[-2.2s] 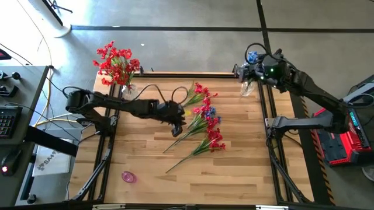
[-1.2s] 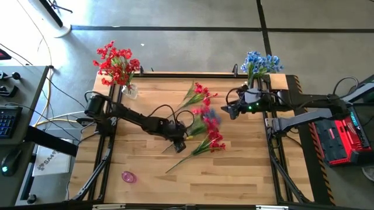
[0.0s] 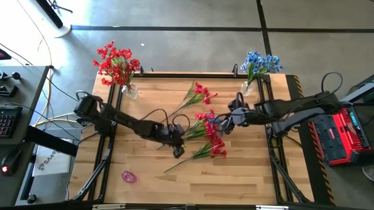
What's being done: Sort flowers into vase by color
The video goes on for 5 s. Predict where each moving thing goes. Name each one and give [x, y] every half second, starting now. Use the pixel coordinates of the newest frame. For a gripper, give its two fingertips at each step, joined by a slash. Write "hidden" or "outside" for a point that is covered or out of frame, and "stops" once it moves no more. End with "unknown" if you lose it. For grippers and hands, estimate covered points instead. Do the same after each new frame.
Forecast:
blue flower sprig: [202, 128] [202, 128] [202, 127] [205, 133] [208, 140] [215, 121] [222, 85] [219, 71] [222, 73] [229, 75] [250, 71]
red flower sprig: [198, 128] [198, 128] [198, 127] [201, 131] [203, 136] [206, 136] [208, 133] stops
red flower sprig: [206, 152] [206, 152] [206, 152] [205, 156] [205, 160] [205, 163] stops
robot's left gripper: [183, 141]/[185, 145] [183, 142]/[185, 145] [185, 136]/[186, 140] [185, 136]/[186, 140] [185, 141]/[185, 141] [194, 134]/[194, 134] [199, 109]/[199, 109] [198, 96]/[198, 96] [198, 98]/[198, 98] [197, 100]/[197, 101] [192, 104]/[193, 107]
robot's right gripper: [220, 121]/[225, 116] [220, 123]/[225, 118] [221, 123]/[227, 118] [222, 122]/[227, 117] [222, 121]/[228, 117] [225, 117]/[230, 114] [239, 98]/[242, 96] [228, 87]/[231, 84] [207, 86]/[210, 82] [211, 81]/[212, 81] [247, 76]/[247, 76]

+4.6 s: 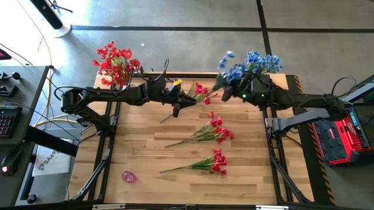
blue flower sprig: [231, 75] [255, 70] [265, 69] [267, 68] [266, 67] [262, 66] [255, 67] [253, 67] [259, 65] [257, 67] [253, 69]
robot's left gripper: [196, 101]/[196, 103] [192, 104]/[193, 107] [192, 100]/[193, 103] [192, 100]/[193, 103] [190, 101]/[191, 104] [189, 99]/[190, 103] [186, 100]/[188, 103] [180, 102]/[181, 106] [177, 105]/[179, 110] [178, 111]/[179, 112] [178, 112]/[178, 112]
robot's right gripper: [217, 79]/[217, 79] [253, 76]/[253, 76] [266, 70]/[266, 70] [265, 71]/[265, 71] [262, 68]/[262, 68] [258, 70]/[258, 70] [250, 74]/[256, 75] [253, 71]/[261, 73] [256, 59]/[263, 61] [254, 60]/[262, 61] [262, 60]/[263, 61]

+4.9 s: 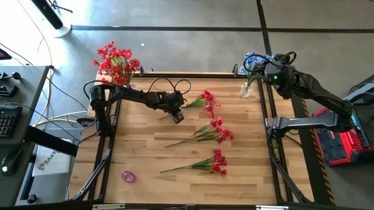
blue flower sprig: [255, 68] [243, 72] [231, 76] [219, 80] [207, 87] [209, 82] [206, 72] [205, 75] [207, 77] [217, 77] [232, 79]
robot's left gripper: [178, 112]/[178, 112] [177, 111]/[177, 112] [189, 99]/[192, 105] [198, 97]/[201, 105] [200, 105]/[201, 108] [201, 107]/[201, 107] [198, 97]/[198, 97] [200, 103]/[200, 103] [199, 108]/[199, 108] [193, 105]/[194, 108] [183, 97]/[183, 99]
robot's right gripper: [262, 60]/[265, 60] [254, 65]/[255, 65] [245, 65]/[245, 65] [221, 70]/[221, 70] [210, 77]/[210, 77] [223, 71]/[224, 69] [211, 95]/[214, 90] [195, 95]/[198, 90] [197, 92]/[197, 91] [213, 88]/[213, 88] [225, 94]/[225, 94]

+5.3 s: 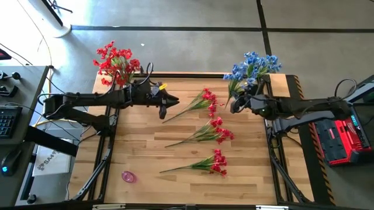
blue flower sprig: [237, 80] [253, 67] [263, 62] [262, 65] [255, 68] [251, 70] [250, 71] [250, 72] stops
robot's left gripper: [179, 100]/[180, 102] [177, 98]/[178, 100] [176, 94]/[177, 96] [176, 93]/[176, 95] [175, 92]/[176, 94] [172, 100]/[173, 101] [177, 102]/[178, 104] [179, 108]/[179, 110] [180, 108]/[181, 110] [180, 103]/[182, 108] [182, 107]/[184, 112]
robot's right gripper: [231, 91]/[231, 91] [248, 76]/[248, 76] [258, 69]/[258, 69] [255, 74]/[255, 74] [247, 79]/[253, 79] [245, 68]/[254, 69] [240, 67]/[247, 65] [220, 81]/[227, 77] [211, 92]/[216, 87] [201, 102]/[206, 96] [200, 108]/[204, 103]

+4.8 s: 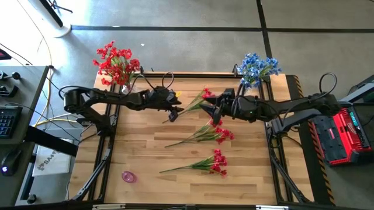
red flower sprig: [200, 104] [200, 104] [202, 106] [203, 97] [204, 86] [203, 87] [201, 90] [199, 94] [185, 114] [171, 133] [164, 132]
robot's left gripper: [181, 104]/[184, 110] [181, 107]/[183, 113] [179, 114]/[180, 117] [180, 106]/[180, 107] [177, 98]/[177, 98] [179, 104]/[179, 104] [176, 108]/[178, 111] [159, 133]/[159, 138] [137, 172]/[133, 177] [125, 175]/[121, 181] [123, 190]/[121, 193]
robot's right gripper: [200, 105]/[204, 99] [200, 108]/[204, 103] [202, 108]/[208, 104] [196, 116]/[201, 114] [189, 91]/[193, 91] [189, 95]/[192, 95] [190, 96]/[190, 96] [188, 106]/[188, 106] [179, 126]/[179, 126] [161, 146]/[161, 146] [157, 145]/[157, 145]

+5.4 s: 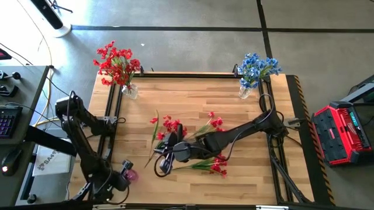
red flower sprig: [164, 135] [164, 135] [159, 131] [154, 127] [151, 124] [152, 125] [149, 118] [147, 129] [145, 129] [141, 127] [135, 124]
small pink glass vase: [130, 175] [137, 162] [138, 162] [138, 162] [138, 162] [141, 161] [143, 161] stops
robot's left gripper: [130, 184]/[130, 184] [137, 170]/[137, 170] [130, 167]/[130, 168] [128, 148]/[128, 148] [129, 144]/[129, 144] [130, 143]/[130, 143] [130, 137]/[130, 137] [131, 135]/[131, 135] [131, 133]/[131, 133] [131, 133]/[131, 136] [128, 125]/[128, 127]
robot's right gripper: [156, 150]/[156, 150] [155, 149]/[155, 149] [150, 143]/[150, 143] [148, 142]/[148, 142] [145, 140]/[145, 140] [147, 144]/[147, 144] [147, 138]/[147, 138] [146, 147]/[146, 147] [146, 145]/[146, 145] [144, 151]/[143, 143] [141, 148]/[139, 137]

